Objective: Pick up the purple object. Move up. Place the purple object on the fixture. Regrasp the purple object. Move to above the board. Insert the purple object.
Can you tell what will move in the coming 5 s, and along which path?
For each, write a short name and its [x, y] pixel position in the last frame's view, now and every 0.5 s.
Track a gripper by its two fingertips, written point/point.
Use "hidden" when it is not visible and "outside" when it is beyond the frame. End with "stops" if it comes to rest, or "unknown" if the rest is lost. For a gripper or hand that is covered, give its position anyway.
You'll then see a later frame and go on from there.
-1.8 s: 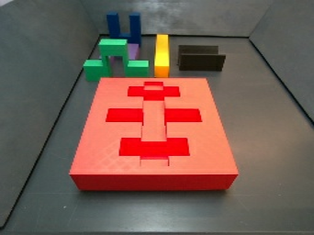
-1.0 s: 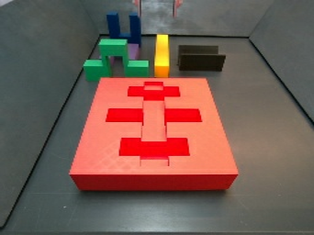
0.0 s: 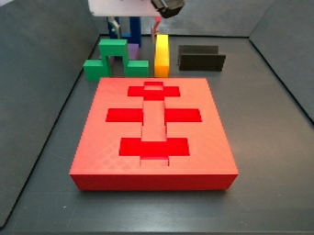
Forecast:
purple U-shaped block: [120, 53] [120, 53] [120, 53] [120, 53] [120, 53] [119, 52] [119, 51] [119, 50] [117, 45] [116, 36] [129, 26]
gripper: [152, 41]/[122, 41] [149, 48]/[119, 48] [147, 54]/[118, 53] [147, 60]/[118, 59] [146, 62]/[118, 62] [137, 62]/[124, 61] [137, 61]/[124, 61] [136, 61]/[123, 61] [137, 50]/[123, 49] [135, 43]/[121, 43] [149, 34]/[135, 33]

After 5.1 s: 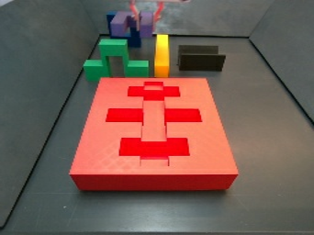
purple U-shaped block: [132, 24] [145, 18] [157, 21] [168, 22] [178, 25] [189, 31] [197, 35] [204, 41] [208, 45] [207, 47] [205, 47]
gripper: [152, 31]/[138, 31] [168, 24]/[153, 23] [180, 23]/[164, 23] [192, 22]/[176, 22] [201, 21]/[185, 21] [211, 28]/[196, 28] [219, 36]/[204, 35] [227, 41]/[212, 41] [233, 43]/[218, 44] [231, 43]/[216, 44] [227, 45]/[213, 46]

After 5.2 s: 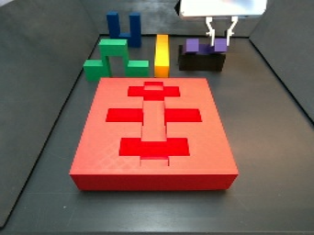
gripper: [227, 45]/[212, 46] [238, 44]/[206, 46] [237, 43]/[205, 44] [237, 44]/[205, 43] [235, 43]/[204, 41] [237, 41]/[207, 39] [242, 39]/[211, 37] [245, 40]/[213, 36] [243, 42]/[211, 36] [242, 42]/[210, 40] [240, 42]/[208, 42]

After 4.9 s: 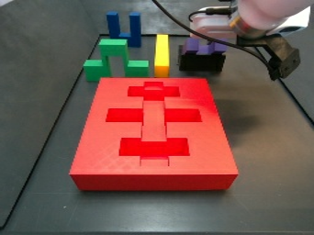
purple U-shaped block: [205, 48] [205, 48] [206, 47] [206, 47] [206, 47] [205, 47] [212, 16] hidden hidden hidden hidden
gripper: [241, 41]/[209, 41] [236, 46]/[205, 47] [230, 47]/[210, 47] [226, 47]/[212, 47] [226, 47]/[212, 47] [226, 47]/[212, 46] outside outside outside outside outside

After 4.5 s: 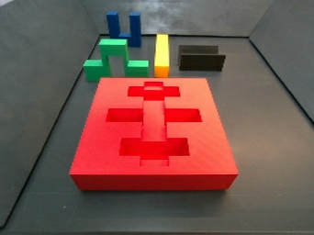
purple U-shaped block: hidden hidden [134, 15] [144, 37] [158, 65] [163, 89] [156, 105] [153, 118] [160, 115] [161, 118] [159, 122]
gripper: outside outside outside [203, 17]/[169, 15] [215, 57]/[183, 56] [206, 68]/[174, 67] [201, 96]/[170, 94] [196, 104]/[166, 103] [201, 101]/[171, 100] [207, 105]/[178, 104] [189, 108]/[161, 108]

